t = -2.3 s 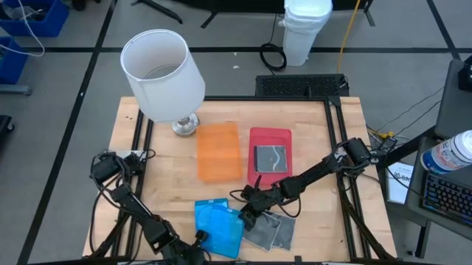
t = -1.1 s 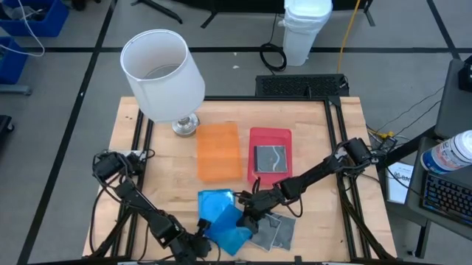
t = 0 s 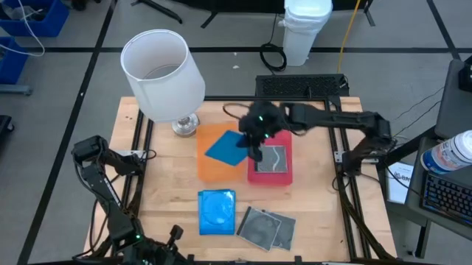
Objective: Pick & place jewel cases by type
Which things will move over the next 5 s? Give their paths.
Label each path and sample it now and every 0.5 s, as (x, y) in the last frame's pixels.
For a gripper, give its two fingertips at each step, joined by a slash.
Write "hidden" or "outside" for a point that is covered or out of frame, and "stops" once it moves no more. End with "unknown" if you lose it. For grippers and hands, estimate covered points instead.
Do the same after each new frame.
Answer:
blue plastic disc case: (229, 149) (226, 150) (225, 156) (225, 160) (224, 160) (223, 160) stops
robot's left gripper: (188, 263)/(188, 264) (188, 259)/(188, 259) (189, 257)/(188, 258) (190, 254)/(190, 255) (188, 255)/(188, 255) (189, 255)/(188, 256) (189, 254)/(188, 255) (192, 248)/(192, 249) (209, 231)/(209, 231) (216, 222)/(216, 223) (217, 234)/(217, 234)
robot's right gripper: (236, 145)/(236, 144) (231, 145)/(231, 144) (229, 152)/(228, 151) (228, 155)/(228, 154) (222, 151)/(220, 143) (221, 151)/(219, 141) (217, 151)/(215, 141) (238, 196)/(238, 196) (255, 225)/(255, 225) (261, 215)/(261, 215) (261, 215)/(261, 215)

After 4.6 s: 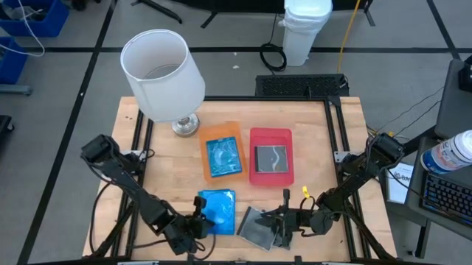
robot's left gripper: (216, 223)/(216, 224) (219, 235)/(219, 235) (233, 240)/(233, 241) (239, 247)/(239, 247) (243, 228)/(242, 228) (240, 212)/(240, 213) (238, 214)/(238, 214) (240, 220)/(240, 220) (241, 220)/(241, 221) (244, 221)/(244, 221) (246, 222)/(246, 223)
robot's right gripper: (261, 215)/(261, 215) (261, 215)/(261, 215) (271, 208)/(271, 208) (276, 214)/(276, 214) (281, 237)/(281, 237) (282, 234)/(282, 234) (291, 247)/(291, 247) (298, 247)/(298, 247) (297, 243)/(297, 243) (292, 239)/(292, 239) (287, 232)/(287, 232)

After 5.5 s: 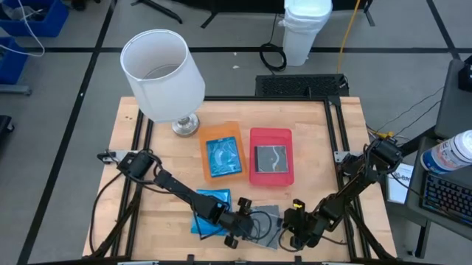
robot's left gripper: (250, 226)/(250, 227) (252, 226)/(252, 227) (240, 223)/(240, 223) (242, 220)/(242, 220) (241, 218)/(241, 219) (244, 220)/(244, 221) (244, 218)/(244, 218) (246, 220)/(246, 221) (245, 217)/(245, 217) (248, 216)/(248, 216) (253, 214)/(252, 214)
robot's right gripper: (282, 221)/(282, 221) (286, 225)/(286, 225) (292, 229)/(292, 229) (294, 234)/(294, 234) (288, 230)/(288, 230) (288, 228)/(288, 228) (289, 223)/(289, 223) stops

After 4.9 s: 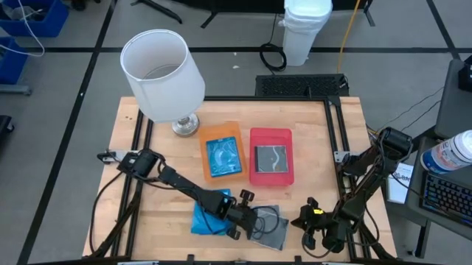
grey CD jewel case: (268, 230) (268, 230) (268, 230) (268, 230) (270, 229) (271, 228) (271, 228) (271, 228) (273, 228) stops
robot's left gripper: (252, 216)/(252, 216) (254, 211)/(254, 212) (243, 245)/(243, 245) (245, 242)/(245, 243) (248, 237)/(248, 237) (249, 234)/(249, 235) (248, 244)/(248, 244) (251, 245)/(251, 245) (255, 241)/(255, 241) (259, 234)/(259, 234) (259, 235)/(258, 236)
robot's right gripper: (291, 225)/(291, 225) (292, 221)/(293, 220) (292, 221)/(294, 214) (290, 222)/(292, 216) (289, 217)/(290, 213) (292, 219)/(294, 215) (294, 220)/(296, 217) (293, 219)/(295, 215) (293, 218)/(295, 214) (293, 220)/(295, 216) (299, 221)/(302, 218)

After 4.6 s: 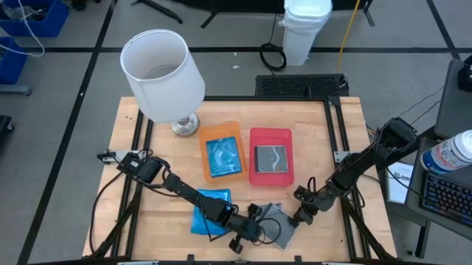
grey CD jewel case: (277, 227) (277, 227) (277, 227) (277, 227) (277, 225) (279, 222) (280, 222) (280, 222) (269, 222) (260, 199) (271, 159)
robot's left gripper: (259, 234)/(259, 234) (258, 237)/(258, 237) (259, 244)/(259, 245) (259, 241)/(259, 241) (264, 238)/(264, 238) (267, 234)/(267, 234) (268, 234)/(268, 234) (267, 234)/(266, 236) (236, 241)/(236, 241) (228, 222)/(228, 222) (230, 227)/(229, 228)
robot's right gripper: (294, 220)/(295, 216) (300, 223)/(303, 220) (298, 224)/(301, 220) (297, 223)/(299, 220) (296, 222)/(298, 218) (293, 222)/(294, 218) (291, 222)/(292, 219) (291, 221)/(291, 220) (288, 223)/(287, 222) (274, 198)/(274, 197) (286, 156)/(286, 155)

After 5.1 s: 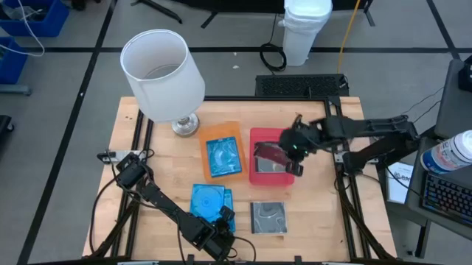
robot's left gripper: (230, 227)/(229, 228) (231, 226)/(230, 227) (232, 222)/(231, 224) (232, 221)/(232, 223) (233, 222)/(233, 224) (234, 226)/(233, 227) (211, 224)/(211, 224) (188, 211)/(188, 212) (184, 208)/(184, 208) (188, 206)/(185, 212) (191, 199)/(186, 205)
robot's right gripper: (285, 154)/(285, 153) (282, 152)/(282, 151) (279, 153)/(279, 152) (281, 146)/(281, 143) (280, 142)/(281, 134) (261, 179)/(261, 178) (253, 202)/(253, 202) (255, 207)/(255, 207) (245, 204)/(245, 204) (227, 208)/(227, 208) (226, 200)/(226, 200)

